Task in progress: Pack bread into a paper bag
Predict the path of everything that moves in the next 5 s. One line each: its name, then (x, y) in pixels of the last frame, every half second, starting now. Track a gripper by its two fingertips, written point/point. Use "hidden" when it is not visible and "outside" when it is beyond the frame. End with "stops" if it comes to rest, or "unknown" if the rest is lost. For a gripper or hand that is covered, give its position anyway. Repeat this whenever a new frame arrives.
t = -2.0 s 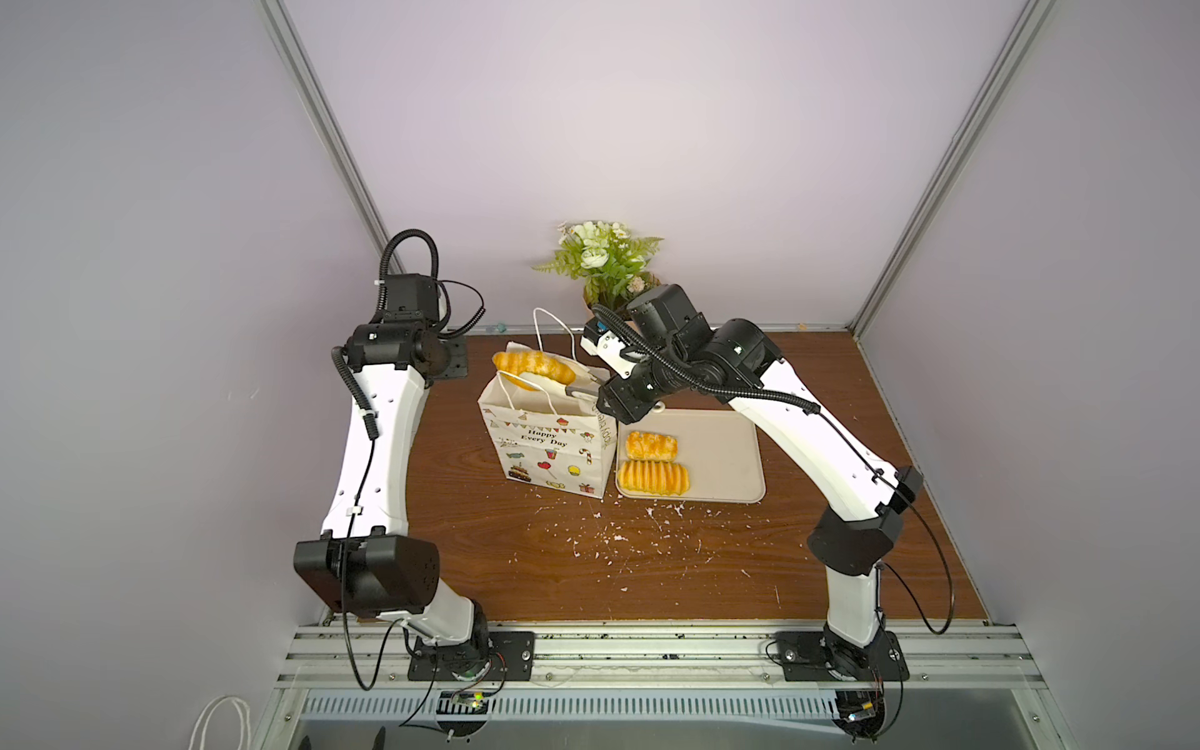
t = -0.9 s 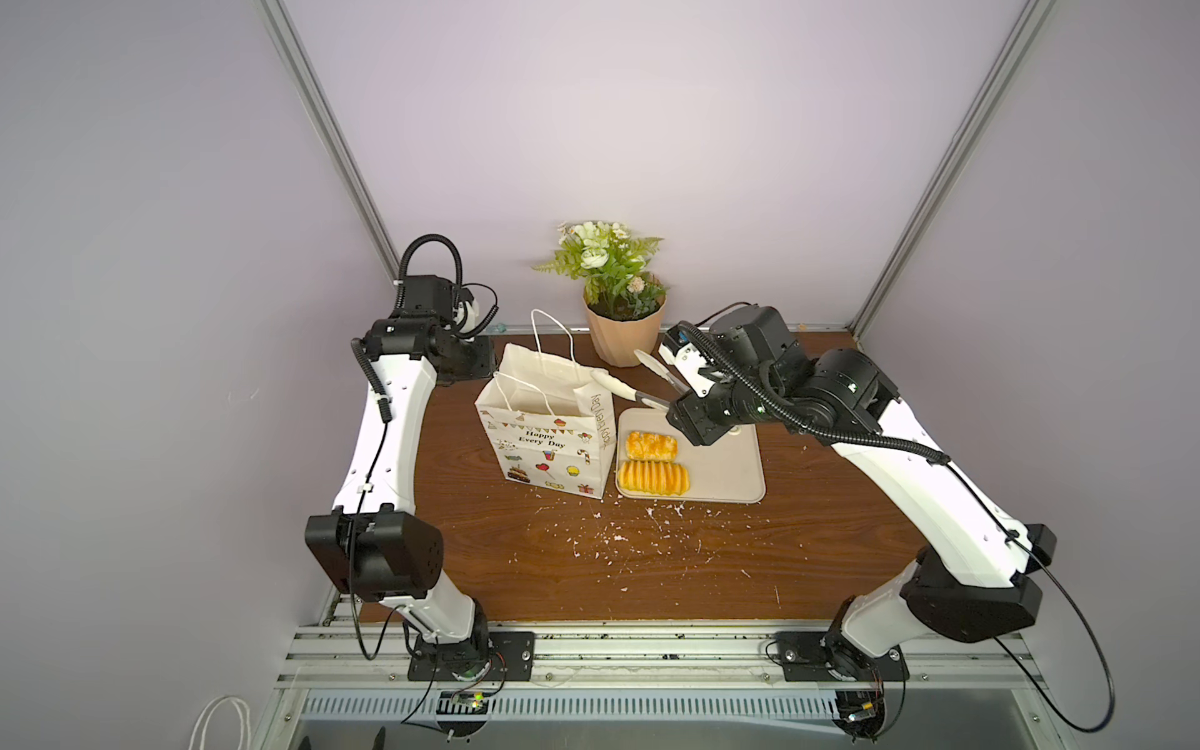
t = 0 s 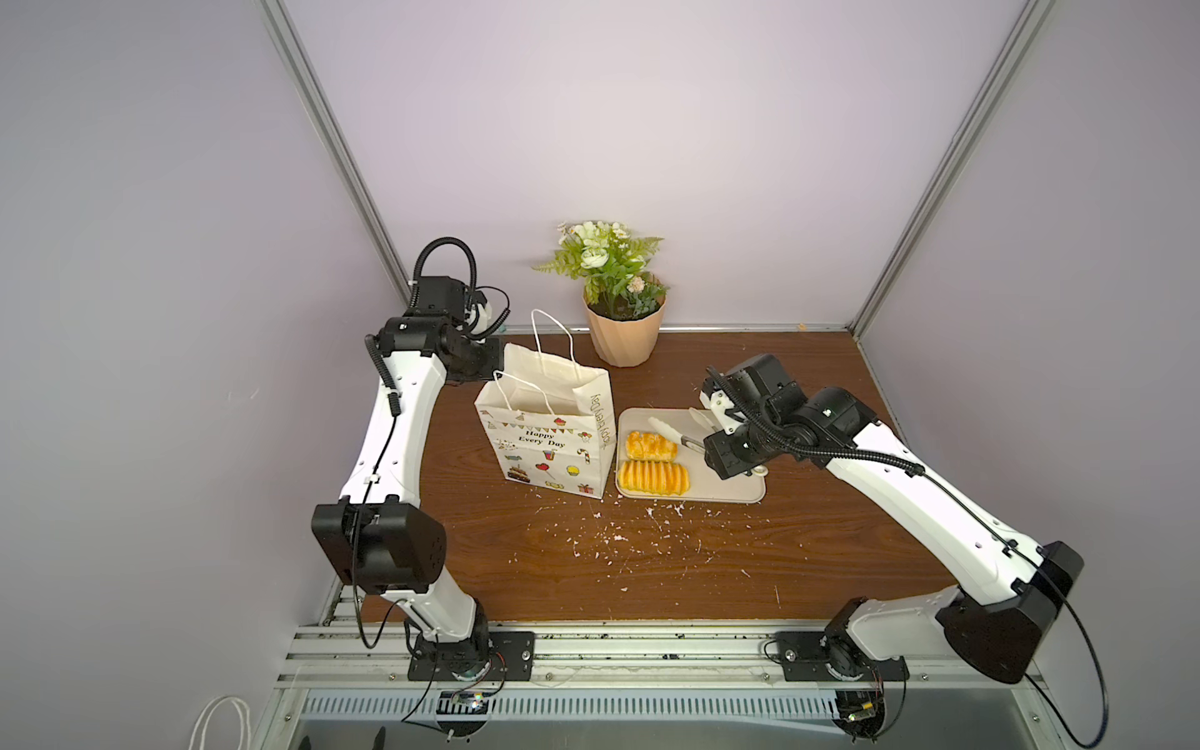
small twisted bread roll: (651, 446) (651, 446) (651, 446) (647, 436) (647, 435) (647, 428) (644, 406) (647, 372) (619, 349) (588, 362) (561, 362)
white-tipped metal tongs: (707, 442) (712, 455) (707, 463) (696, 454) (692, 452) (690, 443) (692, 429) (701, 403) (686, 389) (660, 395) (636, 393)
right gripper: (709, 452)/(724, 439) (710, 463)/(724, 449) (703, 472)/(716, 457) (694, 465)/(707, 450) (690, 463)/(703, 448) (688, 453)/(700, 441) (691, 435)/(700, 425) (702, 410)/(712, 401) (692, 399)/(702, 390) (668, 406)/(677, 395) (645, 403)/(653, 391)

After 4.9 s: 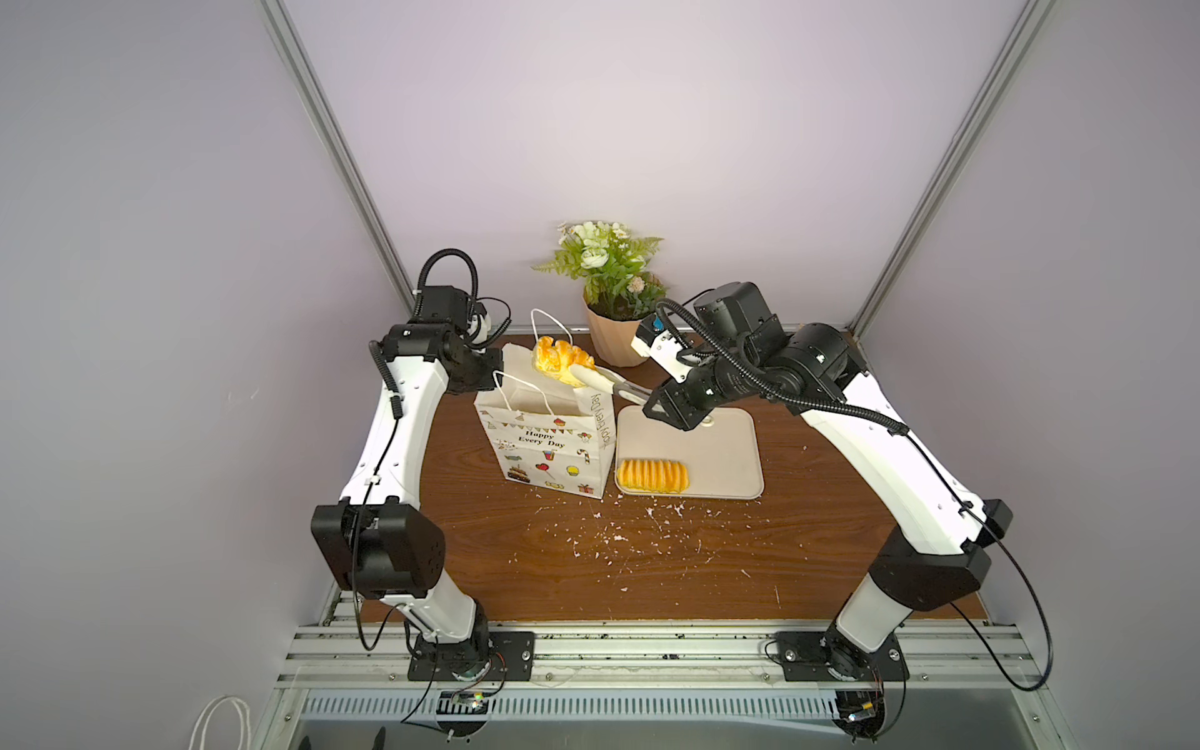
small twisted bread roll: (564, 362) (549, 362) (540, 390) hidden hidden hidden hidden hidden hidden hidden hidden
ridged orange bread loaf: (652, 476) (652, 476) (652, 476) (652, 476) (652, 476) (652, 476) (652, 476) (652, 476) (652, 466) (646, 402) (632, 355)
white-tipped metal tongs: (639, 394) (623, 392) (612, 393) (620, 390) (672, 398) (716, 460) (721, 492) (711, 497) (712, 486) (716, 429) (713, 388)
right gripper: (649, 403)/(656, 392) (632, 401)/(639, 390) (621, 403)/(630, 390) (627, 400)/(640, 386) (674, 407)/(691, 392) (717, 469)/(732, 454) (721, 503)/(734, 488) (710, 508)/(721, 493) (710, 495)/(720, 483) (716, 439)/(725, 429) (715, 399)/(725, 390)

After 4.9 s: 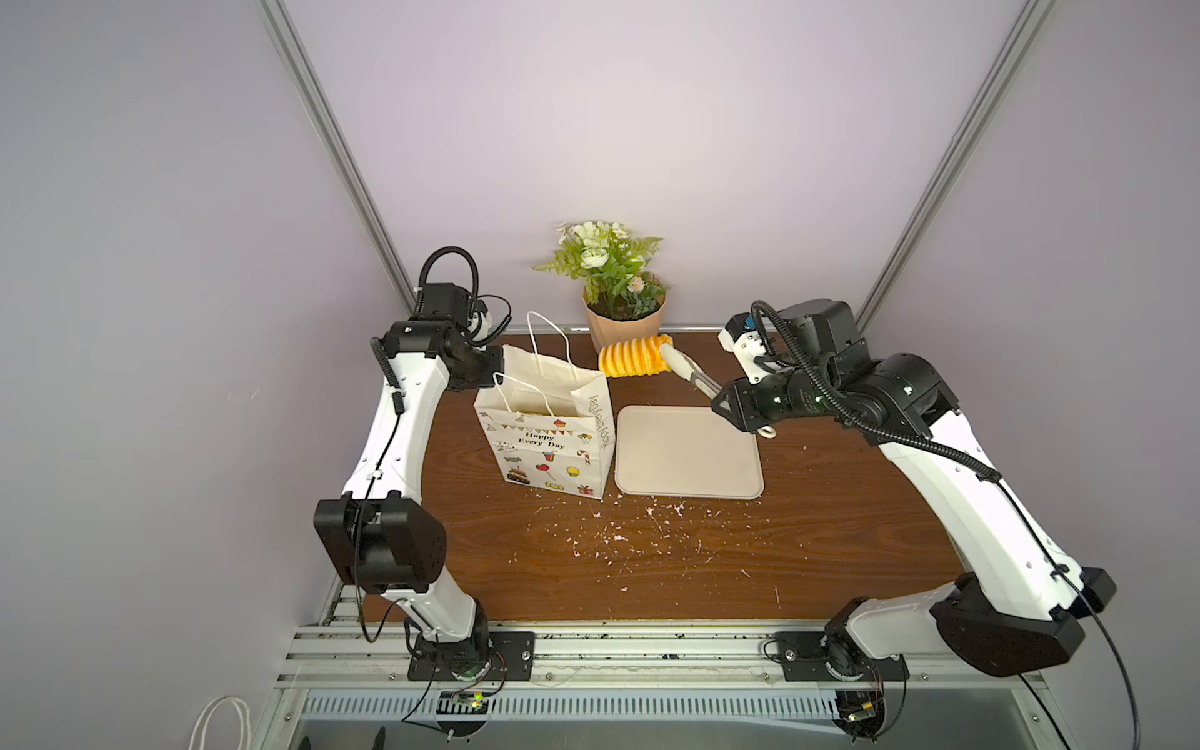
ridged orange bread loaf: (636, 356) (618, 352) (579, 378) (548, 368) (547, 390) (538, 422) stops
white-tipped metal tongs: (714, 388) (708, 385) (671, 399) (641, 390) (630, 390) (641, 388) (762, 388) (807, 444) (806, 459) stops
left gripper: (493, 381)/(499, 375) (493, 381)/(499, 375) (493, 381)/(499, 375) (493, 381)/(499, 375) (493, 381)/(499, 375) (486, 377)/(501, 366) (473, 361)/(493, 352) (454, 342)/(478, 334) (438, 364)/(462, 357) (442, 413)/(470, 407) (436, 402)/(461, 408)
right gripper: (716, 399)/(726, 390) (712, 398)/(721, 388) (675, 409)/(684, 400) (643, 399)/(653, 390) (636, 401)/(645, 390) (643, 397)/(658, 382) (756, 397)/(777, 387) (798, 447)/(817, 442) (789, 453)/(823, 453) (784, 438)/(827, 438) (787, 443)/(828, 440)

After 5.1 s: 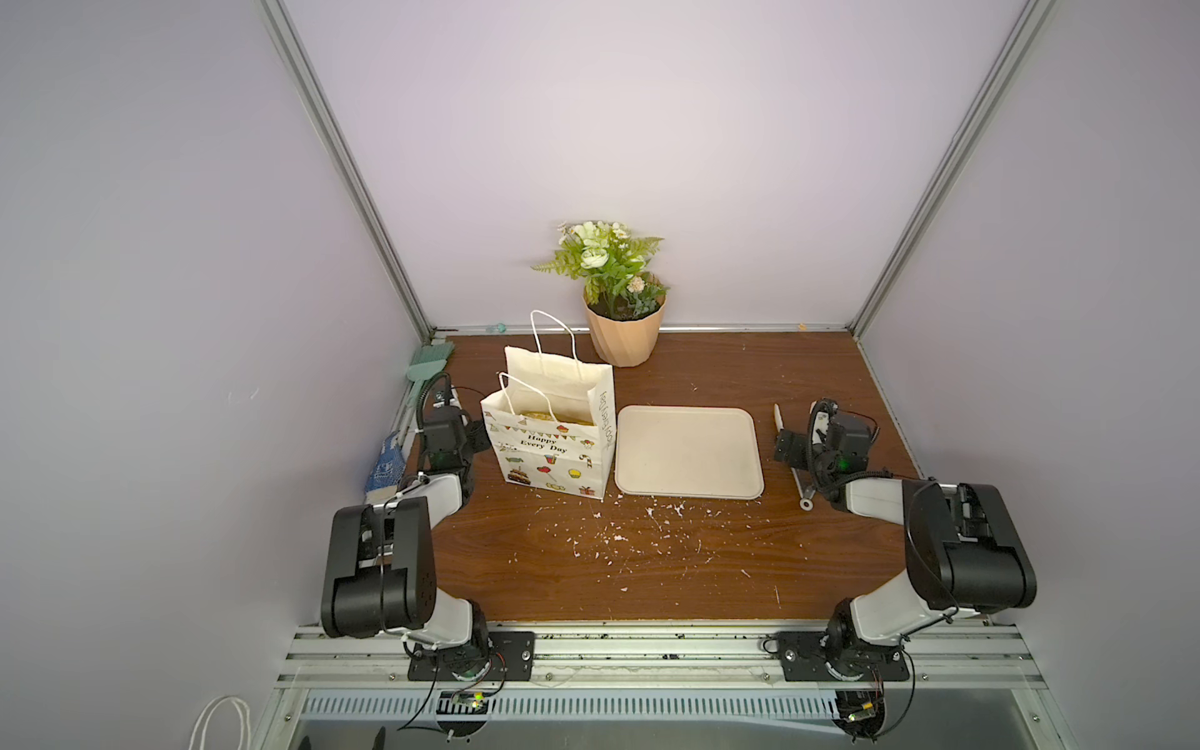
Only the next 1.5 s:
ridged orange bread loaf: (542, 424) hidden (572, 441) hidden
printed white paper bag: (551, 424) (561, 431) (578, 441) (576, 441)
left gripper: (435, 399)/(459, 407) (450, 420)/(469, 420) (476, 422)/(495, 422) (476, 417)/(495, 417)
right gripper: (787, 444)/(829, 441) (814, 427)/(844, 429) stops

